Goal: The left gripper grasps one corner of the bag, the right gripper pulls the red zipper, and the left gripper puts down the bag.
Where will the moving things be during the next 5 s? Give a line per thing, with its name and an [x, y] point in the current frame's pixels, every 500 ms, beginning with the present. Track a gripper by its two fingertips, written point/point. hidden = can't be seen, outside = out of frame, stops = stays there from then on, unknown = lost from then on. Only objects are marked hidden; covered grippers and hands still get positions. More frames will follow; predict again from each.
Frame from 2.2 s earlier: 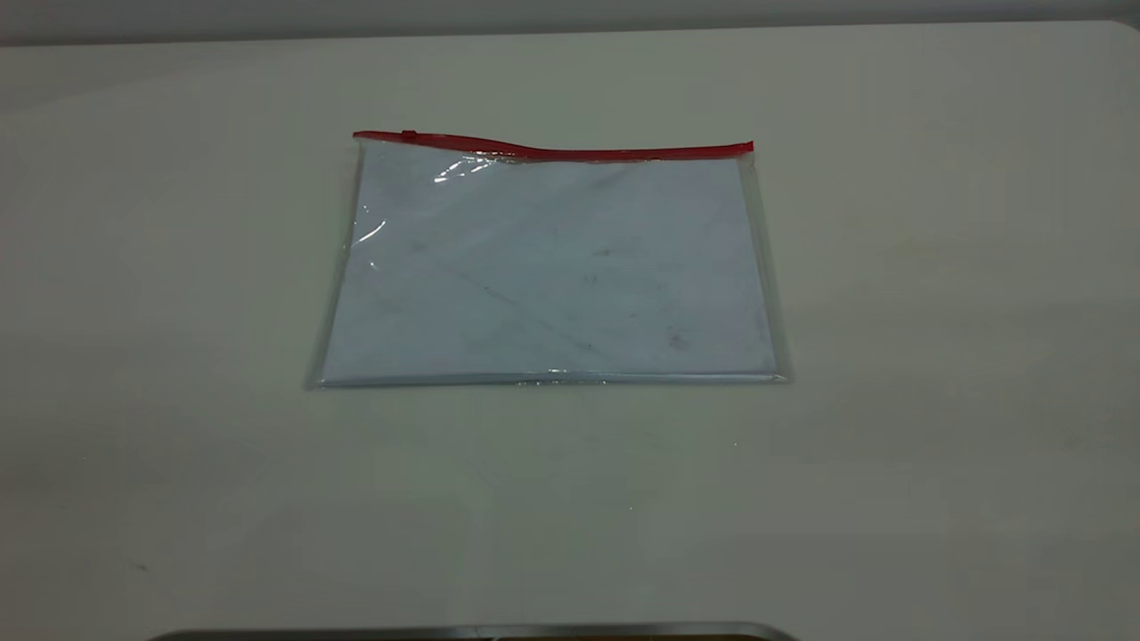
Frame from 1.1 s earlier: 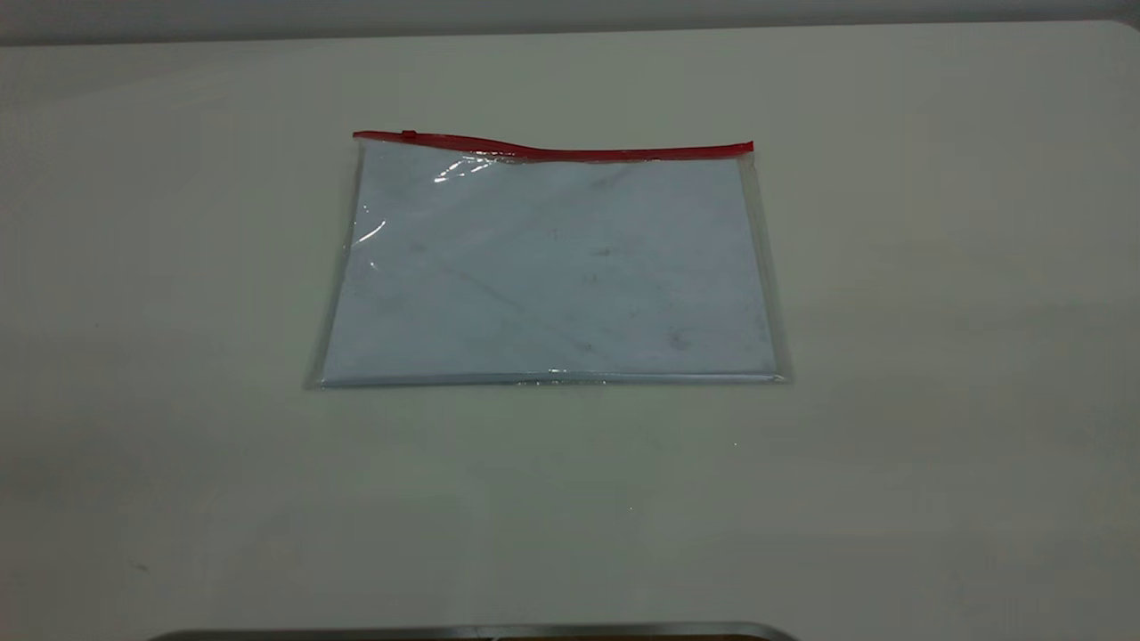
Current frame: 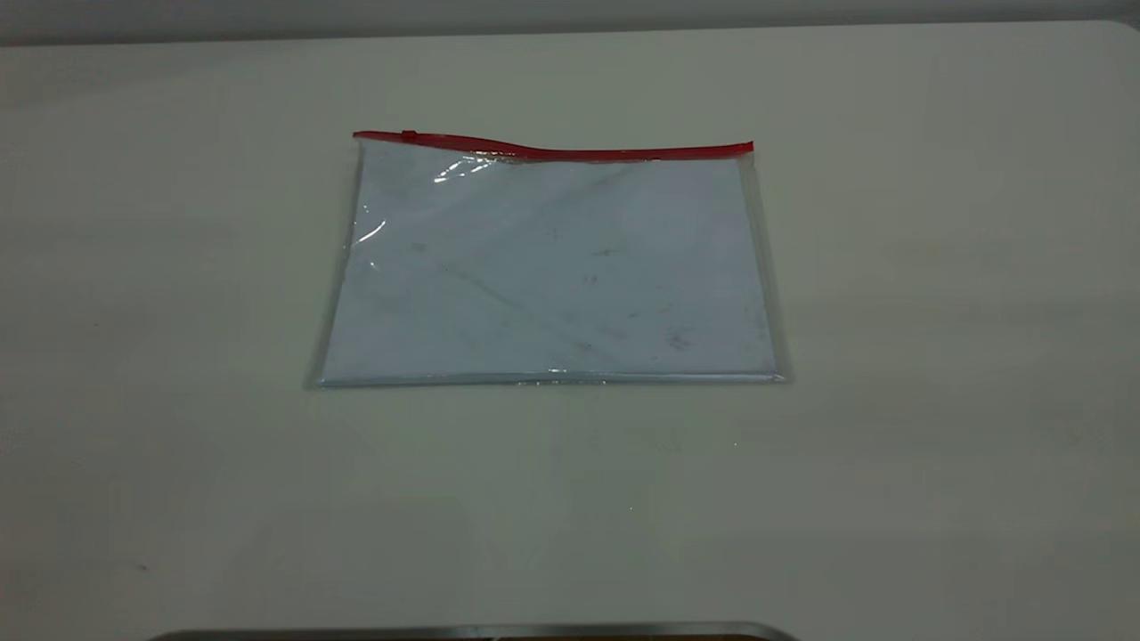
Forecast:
clear document bag with red zipper: [552, 265] [552, 265] [552, 265] [552, 265] [552, 265] [552, 265] [552, 265] [547, 268] [542, 302] [576, 357] [595, 365]
robot's left gripper: outside outside [37, 14]/outside [198, 123]/[260, 102] [272, 158]/[323, 144] [336, 189]/[382, 178] [378, 188]/[415, 176] [413, 160]/[416, 160] [414, 162]/[412, 165] [500, 182]/[497, 187] [518, 170]/[516, 175]
robot's right gripper: outside outside outside [952, 67]/[1026, 53] [701, 181]/[756, 151] [662, 206]/[715, 174] [662, 206]/[714, 173] [646, 207]/[697, 173] [560, 111]/[608, 78] [465, 120]/[509, 99] [494, 113]/[541, 89]

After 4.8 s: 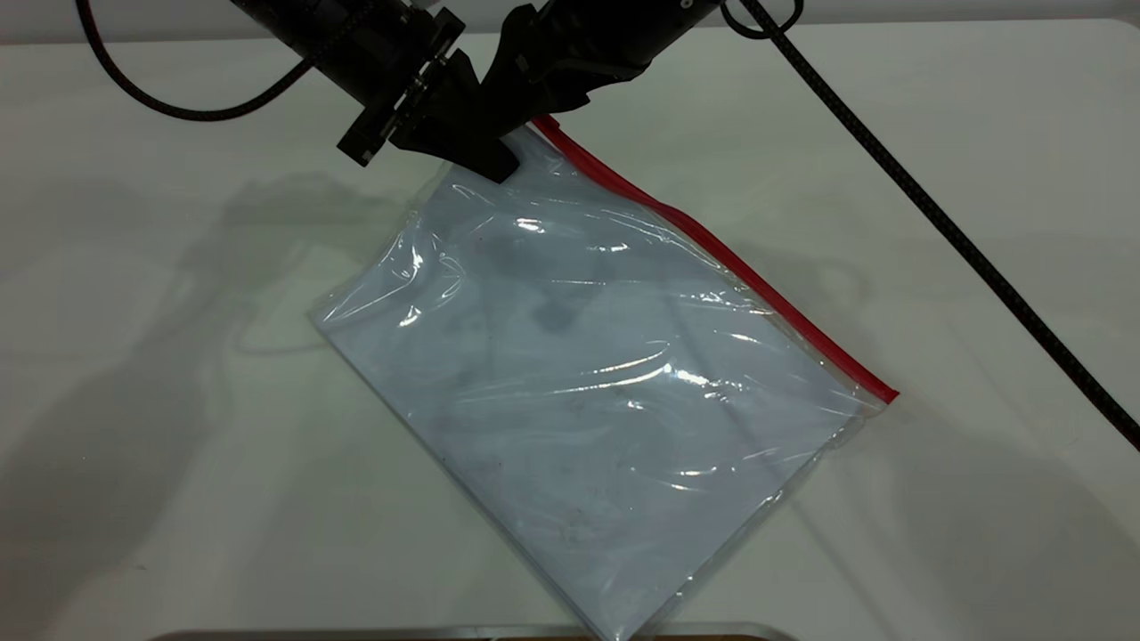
clear document bag with red zipper: [595, 365] [595, 365] [606, 356] [606, 353] [607, 355] [601, 353] [599, 349] [602, 345] stops
robot's left gripper: [518, 171]/[515, 175] [519, 170]/[516, 174] [532, 153]/[530, 157] [528, 153]/[526, 157] [538, 146]/[536, 149] [536, 148]/[535, 151] [526, 147]/[524, 151] [525, 148]/[524, 151] [535, 136]/[534, 139] stops
robot's right gripper: [477, 126]/[523, 103] [506, 106]/[554, 85] [514, 127]/[549, 110] [544, 121]/[550, 119] [576, 129]/[580, 128] [594, 152]/[599, 150] [608, 155]/[616, 152] [577, 137]/[611, 129] [584, 129]/[604, 124] [592, 131]/[600, 129] [604, 145]/[610, 142]

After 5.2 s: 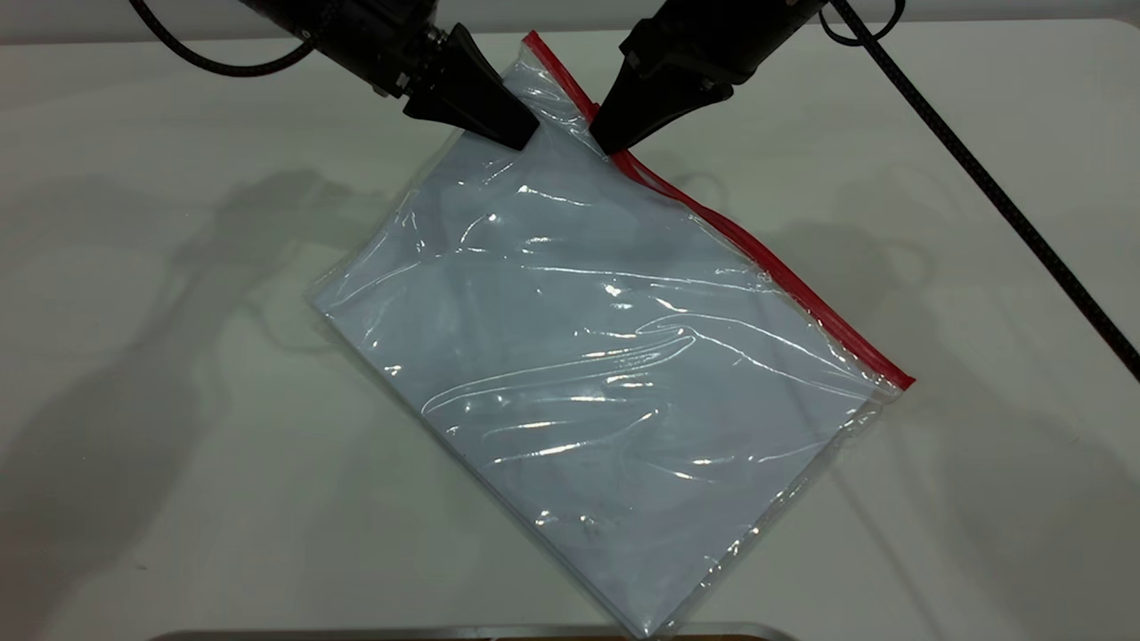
clear document bag with red zipper: [606, 342] [604, 341] [603, 340] [602, 338] [587, 327] [571, 314] [547, 297] [532, 280] [525, 294] [518, 308] [511, 322]
robot's left gripper: [535, 137]/[535, 139] [538, 132]/[538, 134] [541, 128]/[540, 130] [546, 123]/[546, 124] [531, 107]/[531, 108] [524, 102]/[524, 103] [495, 92]/[495, 93] [467, 76]/[467, 77] [459, 84]/[459, 85] [450, 103]/[450, 104] [433, 118]/[433, 121]
robot's right gripper: [601, 140]/[607, 138] [579, 119]/[592, 117] [591, 126]/[594, 125] [611, 140]/[613, 139] [609, 133]/[612, 132] [614, 143]/[617, 142] [622, 159]/[625, 158] [669, 205]/[671, 203] [763, 277]/[765, 275] [828, 315]/[829, 313] [786, 297]/[798, 282]

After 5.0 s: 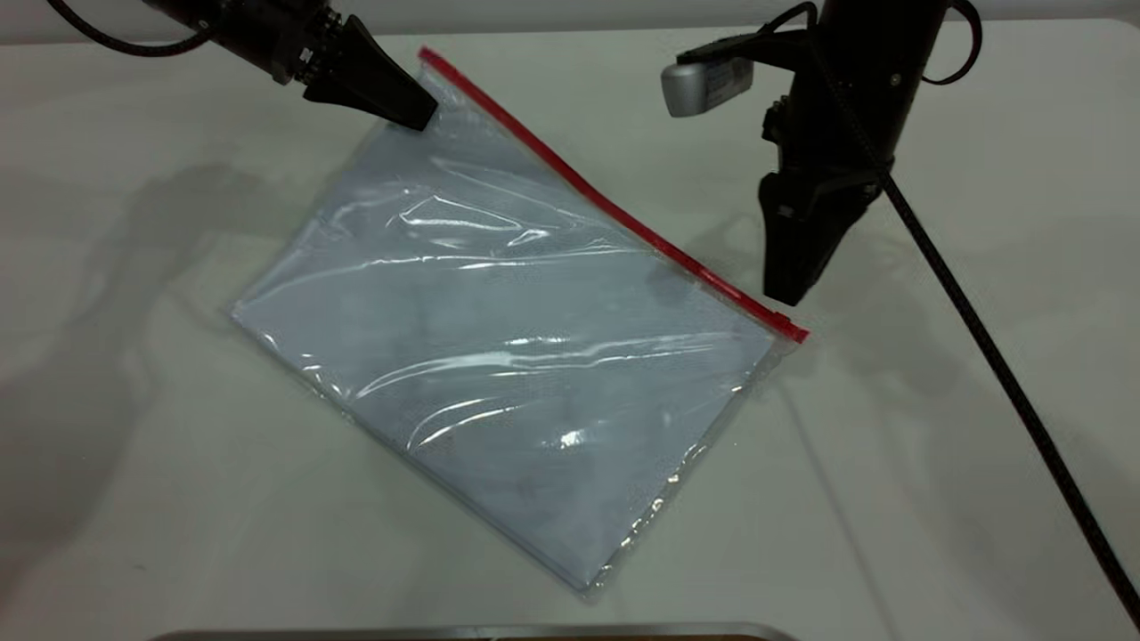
clear document bag with red zipper: [511, 322] [516, 336] [521, 349] stops
robot's left gripper: [433, 118]/[433, 121] [357, 76]/[378, 84] outside outside stops
robot's right gripper: [786, 297]/[798, 282] [715, 146]/[750, 113] outside outside stops

